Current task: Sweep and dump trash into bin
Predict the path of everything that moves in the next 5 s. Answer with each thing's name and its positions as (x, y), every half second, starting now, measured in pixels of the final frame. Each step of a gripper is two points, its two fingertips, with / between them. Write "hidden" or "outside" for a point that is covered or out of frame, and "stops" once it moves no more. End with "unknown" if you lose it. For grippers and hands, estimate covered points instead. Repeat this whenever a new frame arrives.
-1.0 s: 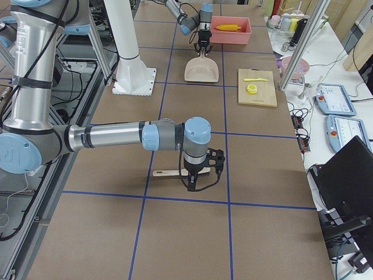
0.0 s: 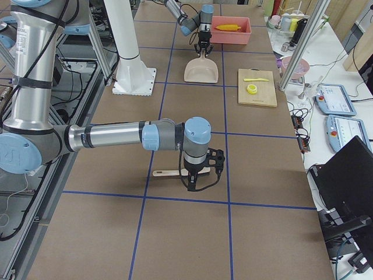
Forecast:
robot's left gripper: (202, 63)/(198, 62) (203, 63)/(198, 62) (204, 61)/(196, 60) (207, 53)/(195, 53) (219, 38)/(208, 40) (225, 21)/(217, 27) outside/(212, 7) outside outside stops

